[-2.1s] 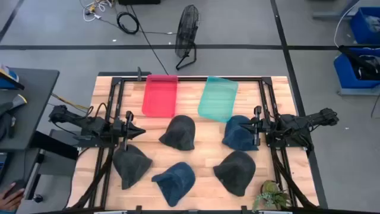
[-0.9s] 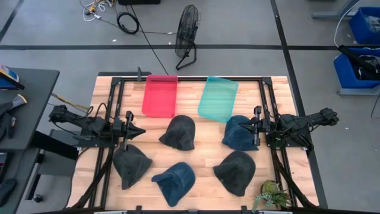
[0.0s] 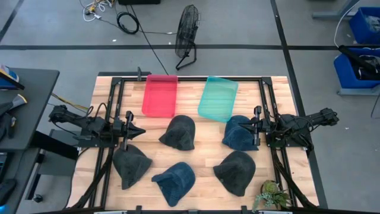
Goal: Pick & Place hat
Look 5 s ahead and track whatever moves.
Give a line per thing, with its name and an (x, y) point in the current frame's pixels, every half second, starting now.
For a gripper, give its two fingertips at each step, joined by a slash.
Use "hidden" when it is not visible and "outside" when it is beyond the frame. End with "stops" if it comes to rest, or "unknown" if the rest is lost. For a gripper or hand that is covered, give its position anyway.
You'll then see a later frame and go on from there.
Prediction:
blue denim cap: (240, 134) (240, 134) (240, 134) (240, 134) (240, 134) (240, 134) (240, 134) (240, 134) (239, 134) (234, 133) (225, 127)
robot's left gripper: (145, 131)/(145, 131) (145, 131)/(145, 131) (145, 131)/(145, 131) (145, 131)/(145, 131) (145, 131)/(145, 131) (145, 128)/(145, 128) (141, 123)/(141, 123) (135, 106)/(136, 110) (129, 93)/(134, 100) (132, 95)/(136, 102) (132, 96)/(137, 102)
robot's right gripper: (238, 124)/(238, 124) (238, 124)/(238, 124) (238, 124)/(238, 124) (238, 124)/(238, 124) (238, 125)/(238, 124) (238, 122)/(238, 121) (240, 122)/(240, 115) (237, 131)/(239, 125) (238, 131)/(242, 125) (236, 130)/(236, 130) (229, 105)/(229, 105)

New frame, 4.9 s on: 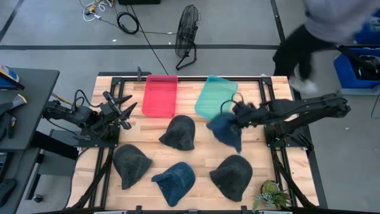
blue denim cap: (226, 130) (220, 114) (215, 99) stops
blue denim cap: (175, 182) (175, 182) (175, 182) (175, 182) (175, 182) (175, 182) (175, 183) (180, 170) (189, 138) (195, 127) (196, 112)
black cap: (179, 134) (179, 134) (179, 134) (179, 134) (179, 134) (179, 134) (179, 134) (181, 132) (184, 126) (188, 127) (191, 130)
robot's left gripper: (132, 96)/(137, 102) (133, 96)/(137, 102) (133, 97)/(137, 103) (138, 104)/(141, 112) (156, 137)/(155, 145) (166, 159)/(163, 165) (174, 170)/(170, 178) (175, 171)/(173, 176) (185, 131)/(185, 131) (192, 119)/(192, 119) (188, 102)/(188, 102)
robot's right gripper: (230, 119)/(230, 119) (223, 90)/(223, 90) (218, 91)/(218, 91) (217, 92)/(220, 89) (209, 98)/(212, 93) (206, 102)/(209, 97) (206, 102)/(209, 98) (206, 103)/(210, 98) (200, 104)/(203, 99) (198, 110)/(201, 105) (197, 109)/(200, 103)

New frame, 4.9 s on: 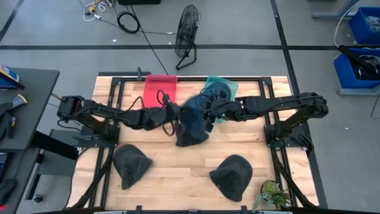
blue denim cap: (197, 114) (193, 103) (195, 103) (200, 104) (214, 97) (218, 101) stops
robot's left gripper: (189, 106)/(189, 106) (187, 97)/(187, 97) (191, 101)/(191, 101) (188, 97)/(190, 100) (187, 97)/(189, 100) (186, 97)/(189, 101) (185, 107)/(186, 111) (184, 132)/(185, 136) (182, 127)/(184, 131) (181, 124)/(182, 128) (183, 128)/(183, 128)
robot's right gripper: (198, 111)/(201, 105) (195, 107)/(197, 101) (198, 102)/(200, 97) (207, 99)/(207, 99) (222, 91)/(222, 91) (226, 99)/(228, 97) (217, 95)/(222, 89) (211, 98)/(215, 92) (209, 102)/(214, 96) stops

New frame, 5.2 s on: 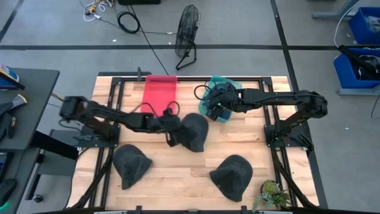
black cap: (192, 133) (161, 95) (156, 93) (166, 99) stops
black cap: (233, 177) (233, 177) (233, 177) (233, 177) (233, 177) (233, 177) (233, 177) (233, 177) (233, 177) (230, 173) (222, 161)
red plastic tray: (160, 96) (160, 96) (160, 96) (169, 98) (164, 97) stops
robot's left gripper: (183, 125)/(183, 126) (153, 94)/(153, 94) (151, 90)/(151, 91) (161, 95)/(161, 96) (156, 92)/(157, 95) (159, 93)/(161, 97) (168, 89)/(170, 93) (168, 89)/(170, 93) (168, 89)/(170, 93) (168, 89)/(170, 93) (170, 91)/(172, 96)
robot's right gripper: (209, 102)/(214, 96) (210, 102)/(214, 96) (210, 102)/(214, 96) (210, 102)/(214, 96) (209, 102)/(214, 96) (210, 120)/(214, 113) (225, 162)/(227, 155) (237, 175)/(242, 169) (233, 171)/(239, 166) (235, 172)/(241, 168) (239, 166)/(239, 166)

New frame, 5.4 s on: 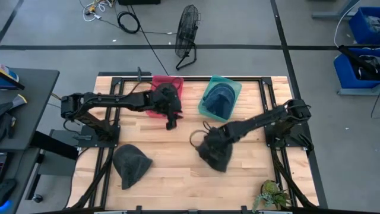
black cap: (216, 151) (197, 145) (194, 142) (194, 140) (193, 140) (192, 139) (191, 140) (189, 134) (168, 100) (164, 93) (168, 96)
robot's left gripper: (182, 112)/(182, 117) (190, 124)/(190, 129) (192, 129)/(193, 134) (196, 128)/(196, 133) (195, 126)/(196, 131) (191, 126)/(192, 131) (191, 129)/(191, 129) (189, 124)/(189, 124) (162, 88)/(163, 89) (159, 85)/(159, 85) (165, 85)/(165, 85)
robot's right gripper: (221, 145)/(221, 145) (198, 136)/(198, 136) (198, 133)/(198, 132) (199, 133)/(199, 133) (198, 131)/(198, 131) (198, 132)/(198, 131) (197, 133)/(197, 132) (198, 134)/(200, 128) (211, 123)/(214, 118) stops

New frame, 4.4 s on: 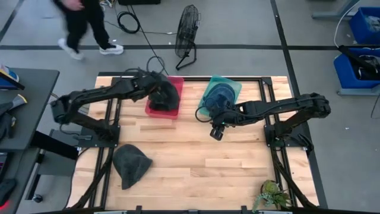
black cap: (163, 92) (168, 96) (168, 96) stops
robot's left gripper: (157, 83)/(157, 84) (164, 86)/(164, 86) (162, 81)/(162, 81) (168, 88)/(168, 88) (168, 86)/(168, 87) (167, 87)/(169, 93) (157, 117)/(158, 122) (139, 143)/(141, 148) (132, 153)/(134, 158) stops

